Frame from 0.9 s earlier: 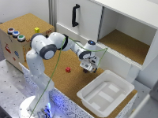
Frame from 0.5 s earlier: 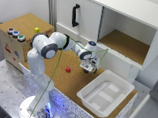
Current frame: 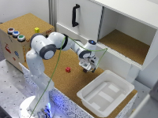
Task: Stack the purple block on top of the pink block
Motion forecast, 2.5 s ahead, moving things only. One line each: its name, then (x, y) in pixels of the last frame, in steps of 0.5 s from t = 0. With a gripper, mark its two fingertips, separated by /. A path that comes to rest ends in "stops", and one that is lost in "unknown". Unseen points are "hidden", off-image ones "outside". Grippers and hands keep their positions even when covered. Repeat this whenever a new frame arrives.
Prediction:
gripper: (89, 68)/(86, 66) (84, 64)/(81, 62) (77, 64)/(74, 62) (71, 64)/(68, 63) stops

